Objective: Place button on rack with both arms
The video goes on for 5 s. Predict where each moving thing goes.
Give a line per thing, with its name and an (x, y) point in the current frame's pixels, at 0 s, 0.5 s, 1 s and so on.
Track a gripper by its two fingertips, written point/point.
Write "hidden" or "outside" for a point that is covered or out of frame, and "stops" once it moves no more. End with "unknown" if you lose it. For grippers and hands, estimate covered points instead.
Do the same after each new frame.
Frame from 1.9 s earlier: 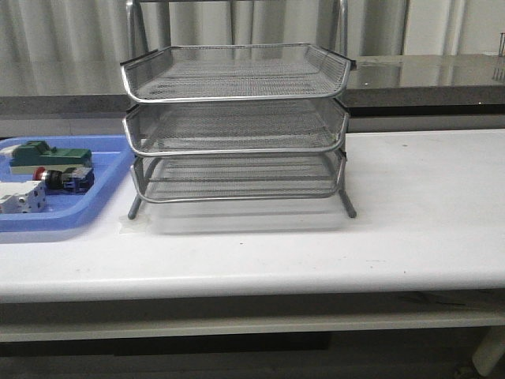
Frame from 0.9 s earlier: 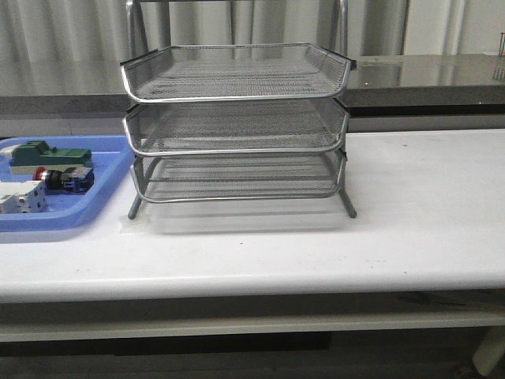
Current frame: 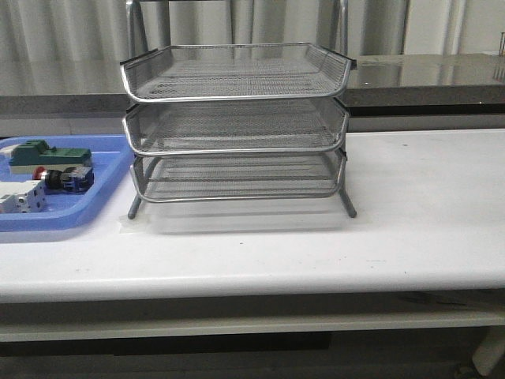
silver wire mesh tray: (236, 126) (236, 126) (236, 126) (236, 126) (236, 126) (236, 126) (236, 126) (236, 128) (236, 139) (235, 151) (235, 156)
robot's right gripper: outside outside (450, 89)/(483, 115) (384, 81)/(406, 110) (335, 119)/(352, 143) (324, 129)/(340, 151) (327, 136)/(334, 146) (328, 141)/(332, 146) (342, 158)/(346, 164) (356, 188)/(361, 195) (362, 181)/(378, 201)

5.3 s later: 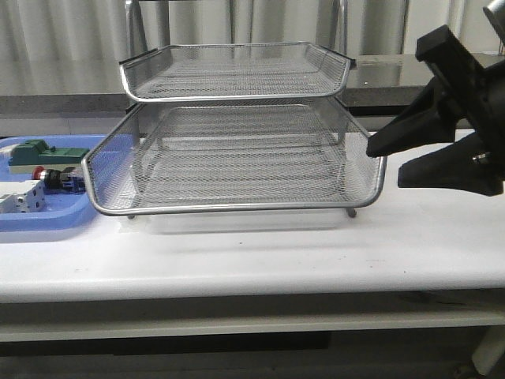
robot's right gripper: (370, 144)/(395, 172) (453, 118)/(486, 136) outside outside stops

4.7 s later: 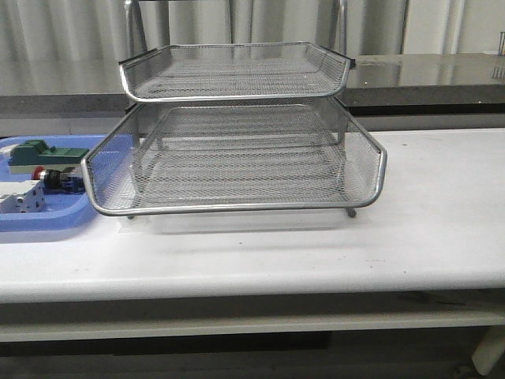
red push button switch: (64, 179) (64, 179) (64, 179) (64, 179) (64, 179) (64, 179) (64, 179) (58, 177) (56, 132) (41, 85) (28, 37)
robot's left gripper: outside outside outside/(21, 86) (56, 113)/(70, 137) (66, 151)/(78, 175) (63, 162)/(74, 187) (59, 172)/(70, 196) (63, 179)/(68, 191) (62, 134)/(68, 143) (43, 77)/(53, 83) outside/(2, 45)

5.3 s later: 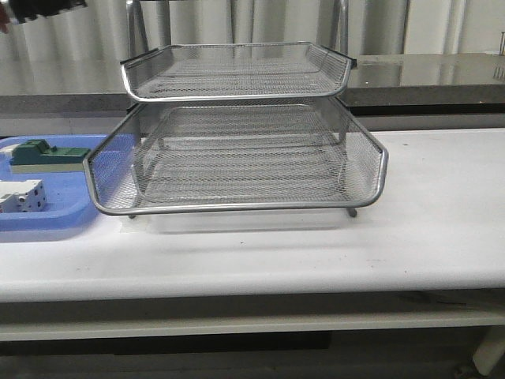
red push button switch: (41, 8) (181, 54) (235, 141) (233, 146) (231, 152) stops
robot's left gripper: (27, 6)/(37, 10) (187, 63)/(196, 69) (241, 142)/(250, 154) (239, 143)/(251, 160) (237, 136)/(255, 158) (152, 21)/(175, 33) outside outside outside outside outside

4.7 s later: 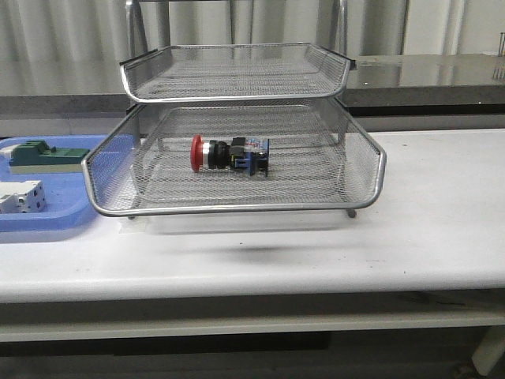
red push button switch: (230, 155) (230, 155) (230, 155) (230, 155) (230, 154) (230, 152) (230, 138) (233, 122) stops
silver wire mesh tray: (234, 156) (234, 156) (234, 156) (234, 156) (234, 156) (234, 154) (234, 144) (235, 129) stops
robot's right gripper: outside outside outside (458, 176)/(458, 176) (298, 244)/(298, 244) (246, 267)/(246, 267) (247, 211)/(247, 211) (272, 173)/(272, 173) (276, 155)/(276, 155) (389, 98)/(389, 98) outside

